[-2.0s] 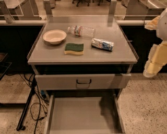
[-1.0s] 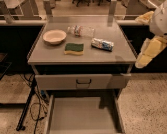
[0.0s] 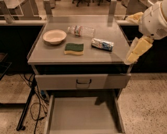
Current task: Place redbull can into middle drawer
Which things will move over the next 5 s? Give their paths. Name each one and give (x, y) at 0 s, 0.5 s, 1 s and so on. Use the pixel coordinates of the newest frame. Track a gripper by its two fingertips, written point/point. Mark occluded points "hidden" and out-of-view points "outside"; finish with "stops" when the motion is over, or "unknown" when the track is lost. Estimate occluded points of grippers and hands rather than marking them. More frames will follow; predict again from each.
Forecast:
robot gripper with yellow fingers: (127, 63)/(126, 19) (123, 59)/(124, 20) (119, 55)/(122, 21) (117, 54)/(121, 23) (115, 53)/(118, 23) (110, 51)/(114, 23) (108, 50)/(113, 24) (106, 49)/(111, 26) (105, 49)/(110, 27) (104, 49)/(109, 29) (104, 46)/(107, 34)

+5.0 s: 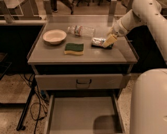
silver and blue redbull can: (103, 43) (102, 41) (102, 41) (104, 40) (107, 42) (110, 44) (114, 47) (113, 60) (111, 78) (103, 86) (93, 94)
robot gripper with yellow fingers: (104, 46)/(107, 34) (104, 44)/(106, 35) (104, 43)/(106, 35) (107, 42)/(109, 34) (110, 44)/(112, 35) (113, 46)/(115, 37) (117, 49)/(118, 40) (117, 62)/(118, 52) (116, 80)/(117, 70) (107, 88)/(108, 77) (97, 96)/(98, 86)

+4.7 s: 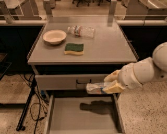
silver and blue redbull can: (100, 88) (90, 97) (87, 104) (87, 106) (87, 106) (86, 106) (86, 108) (85, 111) (85, 113) stops
robot gripper with yellow fingers: (104, 90)/(105, 80) (94, 99)/(95, 89) (91, 107)/(92, 97) (90, 108)/(91, 99) (89, 108)/(90, 99) (88, 108)/(90, 100) (87, 109)/(89, 102) (87, 112)/(88, 104) (86, 114)/(88, 107) (86, 114)/(87, 107) (85, 114)/(86, 107)

